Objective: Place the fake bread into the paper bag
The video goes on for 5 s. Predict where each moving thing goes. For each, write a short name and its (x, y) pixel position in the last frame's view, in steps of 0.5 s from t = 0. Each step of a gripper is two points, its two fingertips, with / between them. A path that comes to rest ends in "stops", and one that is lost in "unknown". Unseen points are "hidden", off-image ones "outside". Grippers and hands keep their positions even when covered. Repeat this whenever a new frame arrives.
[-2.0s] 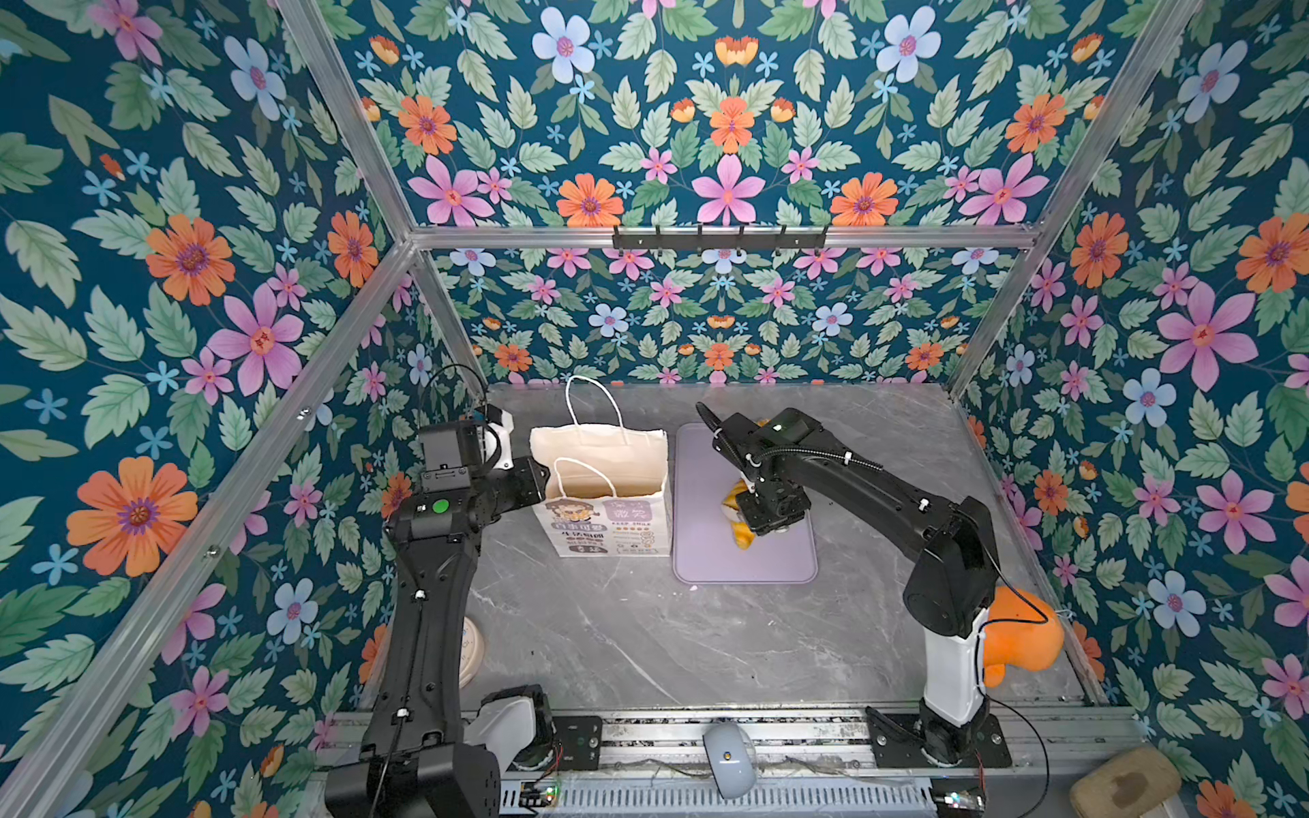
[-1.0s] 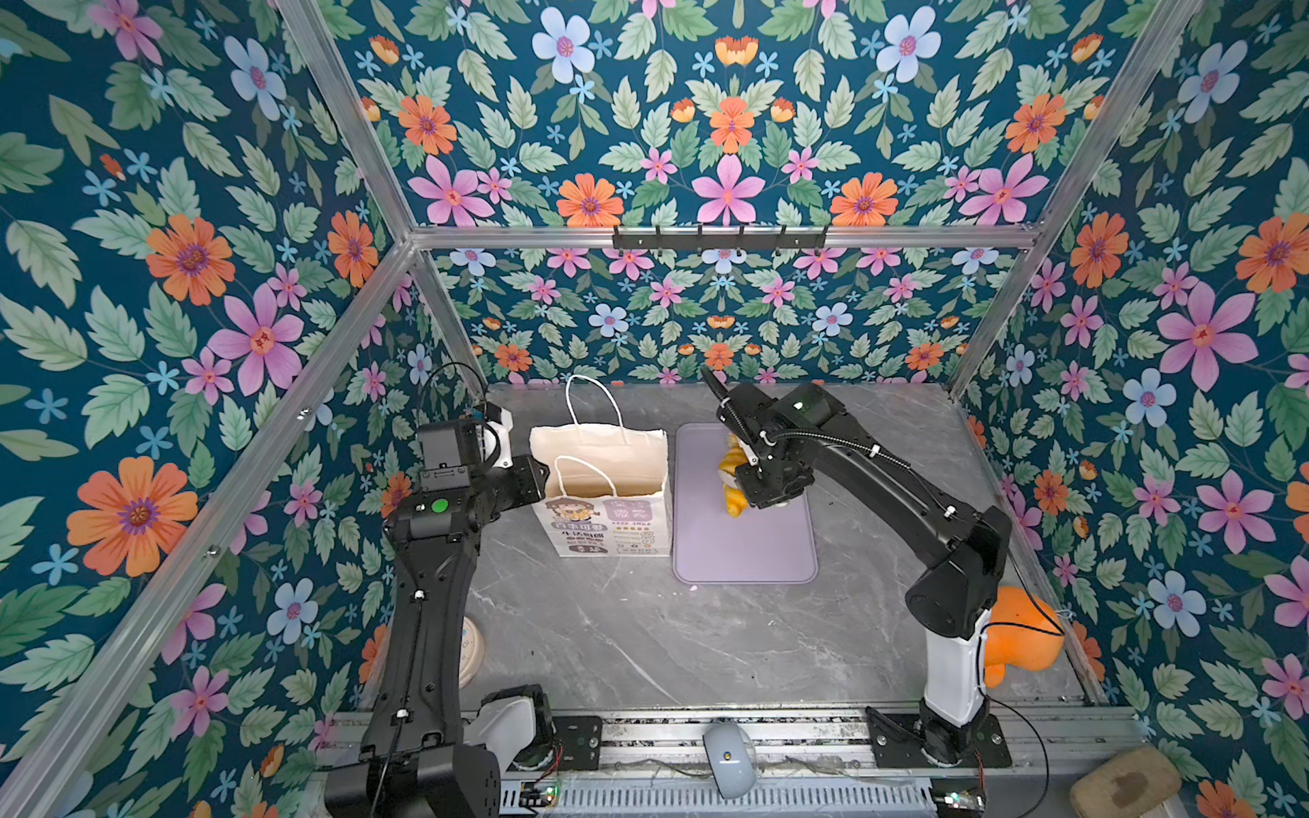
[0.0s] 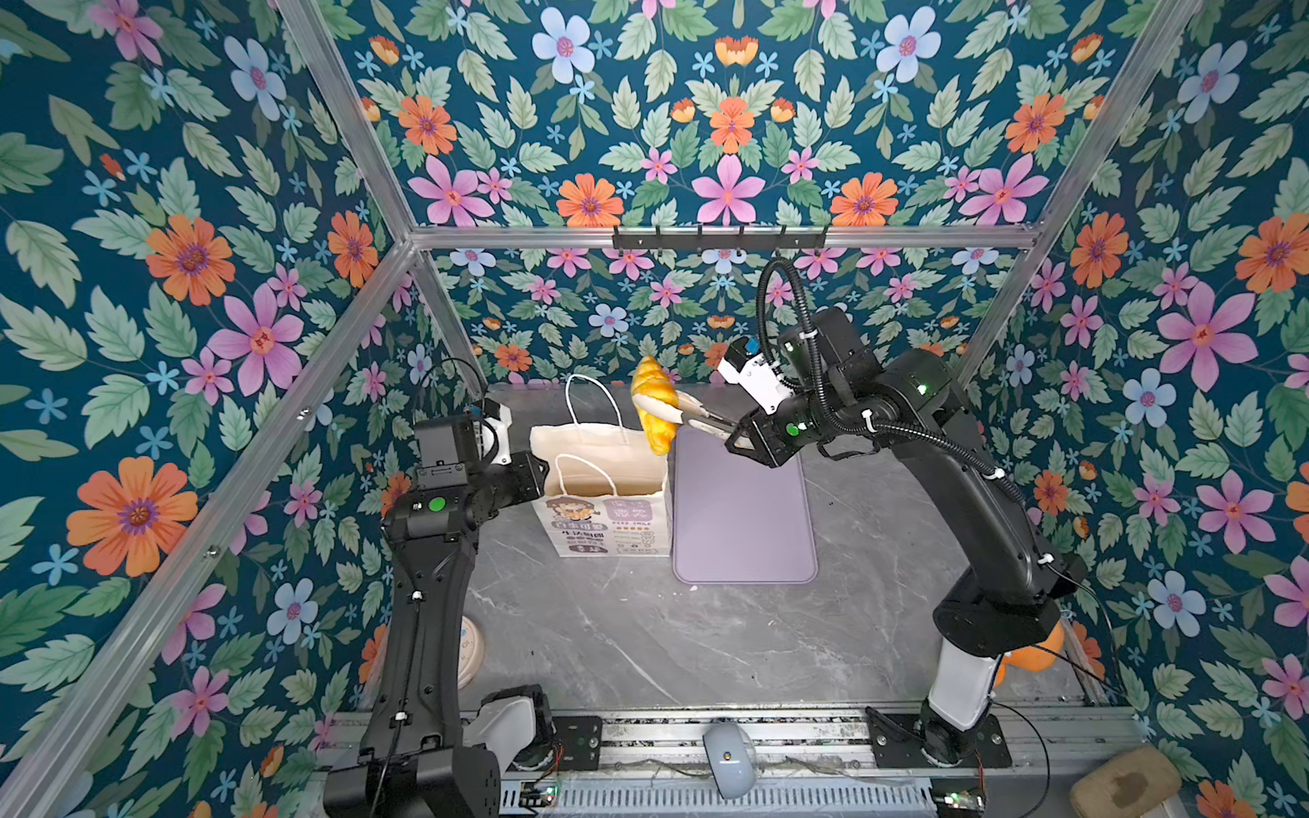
yellow croissant: (654, 405) (612, 405) (599, 419) (595, 438) (593, 438) (585, 442) (581, 446) (591, 458) (589, 468) (595, 491) (599, 494)
white-tipped metal tongs: (691, 419) (659, 419) (648, 431) (642, 446) (642, 446) (636, 450) (634, 450) (640, 454) (642, 460) (642, 462) (666, 450)
robot's right gripper: (729, 445)/(740, 436) (702, 445)/(711, 436) (689, 455)/(698, 446) (684, 465)/(691, 455) (685, 463)/(692, 451) (685, 468)/(689, 453) (683, 462)/(685, 446) (687, 467)/(689, 451) (687, 477)/(689, 458) (686, 479)/(689, 455) (698, 471)/(701, 446)

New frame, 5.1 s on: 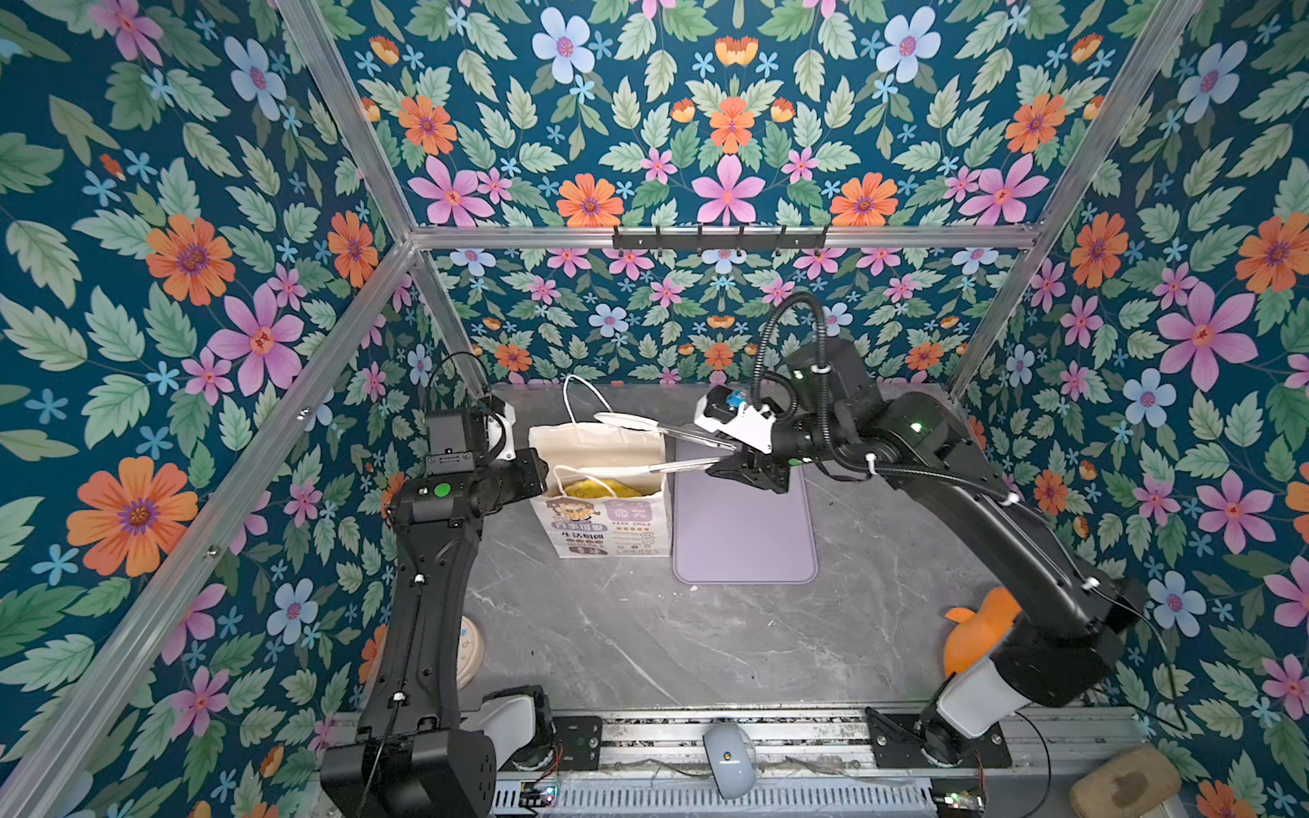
white-tipped metal tongs: (671, 448) (761, 396) (792, 406) (783, 417) (760, 416) (744, 419) (742, 423) (751, 436) (765, 443) stops
robot's right gripper: (710, 468)/(714, 443) (800, 428)/(814, 414) (817, 432)/(835, 426) (792, 442)/(809, 441) (760, 432)/(776, 433) (748, 437)/(761, 438) (745, 446)/(757, 447) (755, 455)/(768, 456) (771, 466)/(784, 465) (785, 456)/(803, 454) (785, 464)/(807, 462)

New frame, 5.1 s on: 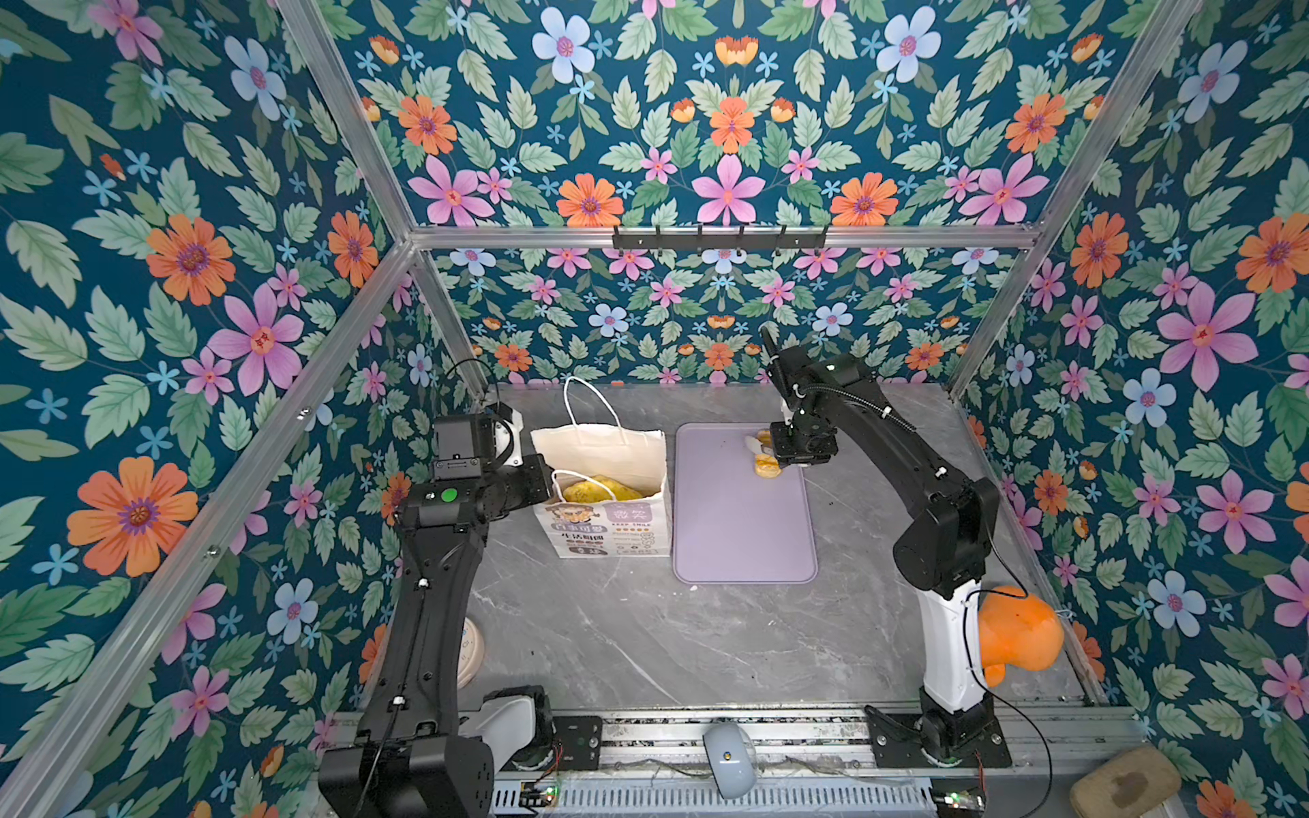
ridged bread roll: (767, 454) (765, 454) (765, 454) (755, 434) (731, 403) (683, 392) (648, 389) (622, 394) (600, 421) (597, 445) (604, 447)
white-tipped metal tongs: (775, 446) (775, 450) (775, 452) (769, 437) (752, 415) (718, 408) (694, 407) (676, 412) (655, 435) (647, 451) (655, 452)
robot's left gripper: (546, 473)/(558, 470) (547, 473)/(558, 470) (546, 472)/(558, 469) (546, 472)/(557, 469) (546, 471)/(558, 468) (544, 464)/(555, 461) (525, 465)/(537, 462) (522, 462)/(534, 460) (528, 461)/(540, 459) stops
robot's right gripper: (783, 465)/(804, 464) (779, 471)/(797, 470) (778, 474)/(793, 474) (774, 459)/(788, 458) (763, 440)/(778, 437) (753, 436)/(766, 430) (729, 436)/(739, 430) (712, 437)/(721, 431) (694, 458)/(699, 448) (694, 467)/(698, 455) (703, 467)/(707, 453)

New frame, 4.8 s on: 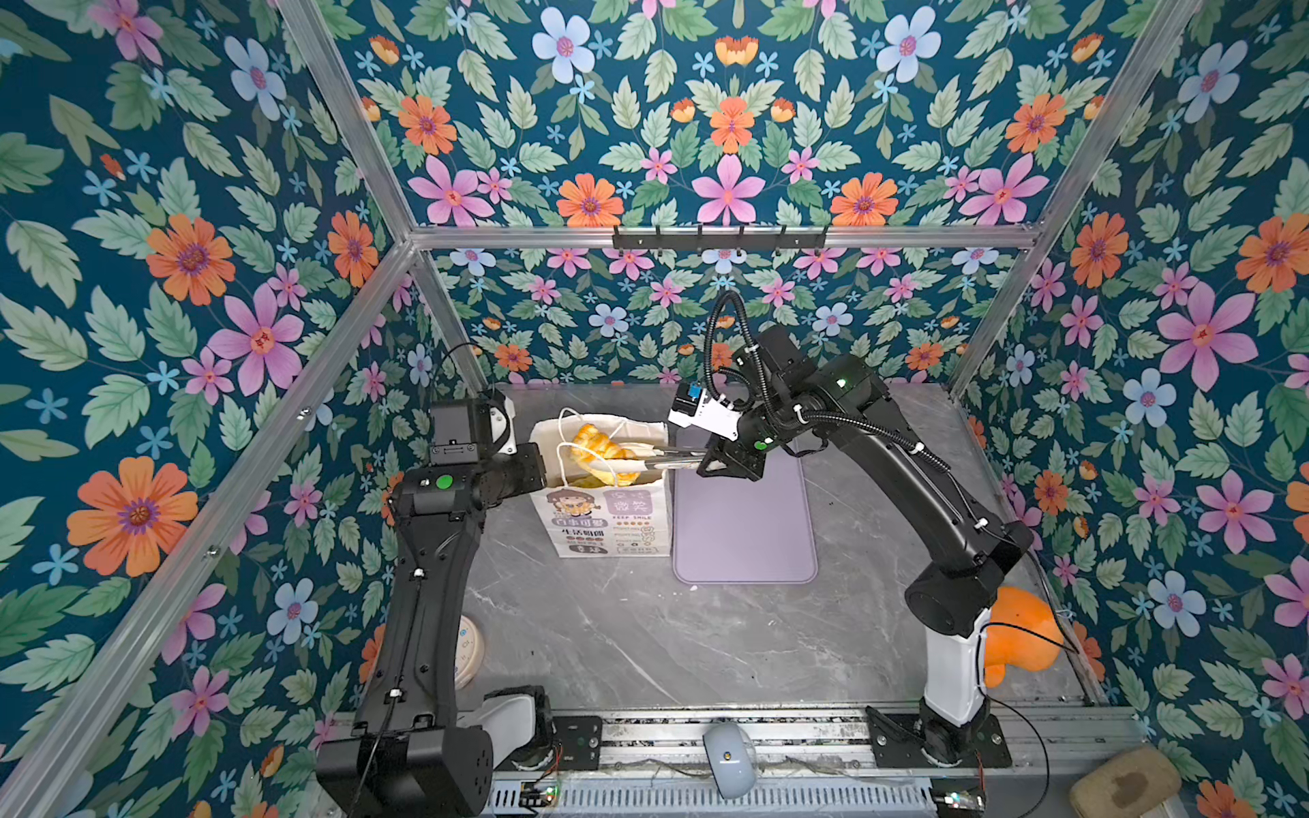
ridged bread roll: (603, 454) (605, 438) (605, 440) (605, 445) (603, 455) (600, 461) (597, 464) (609, 473) (629, 483) stops
white-tipped metal tongs: (650, 456) (661, 446) (659, 448) (653, 450) (649, 455) (645, 459) (641, 460) (642, 458) (655, 456) (695, 459) (743, 443)
robot's left gripper: (532, 462)/(544, 460) (533, 464)/(546, 461) (533, 465)/(546, 462) (533, 466)/(546, 463) (534, 466)/(546, 464) (536, 467)/(548, 464) (535, 465)/(547, 462) (535, 464)/(547, 461) (537, 456)/(551, 454) (518, 444)/(547, 438) (490, 453)/(523, 444)
robot's right gripper: (700, 472)/(704, 458) (712, 463)/(715, 448) (712, 466)/(715, 451) (703, 462)/(706, 448) (701, 468)/(705, 454) (694, 469)/(697, 454) (688, 474)/(693, 456) (687, 473)/(691, 451) (700, 470)/(705, 446) (738, 491)/(745, 468) (778, 478)/(790, 462)

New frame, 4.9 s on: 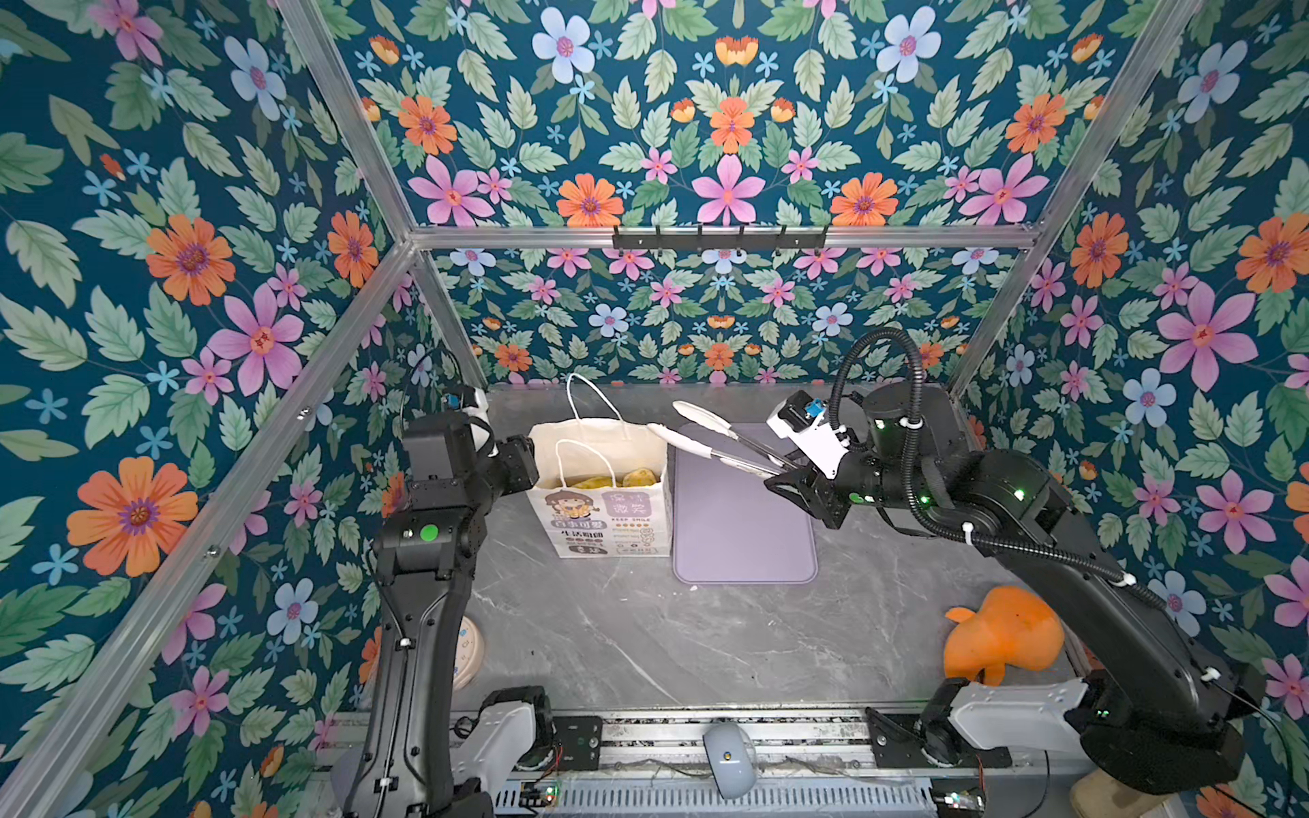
white-tipped metal tongs: (726, 446) (811, 433) (861, 448) (872, 476) (863, 488) (855, 491) (850, 497) stops
robot's left gripper: (501, 448)/(533, 440) (439, 481)/(480, 460) (440, 525)/(479, 498) (460, 548)/(500, 524) (469, 537)/(510, 517) (473, 534)/(514, 515) (473, 532)/(515, 514) (474, 533)/(516, 515) (474, 527)/(516, 509) (488, 529)/(530, 515) (491, 522)/(532, 509)
robot's right gripper: (767, 481)/(779, 463) (827, 460)/(844, 453) (869, 479)/(887, 480) (870, 510)/(888, 513) (858, 519)/(877, 523) (849, 527)/(870, 531) (842, 530)/(867, 534) (841, 524)/(872, 530) (852, 493)/(885, 500) (875, 499)/(922, 507) (892, 513)/(943, 528)

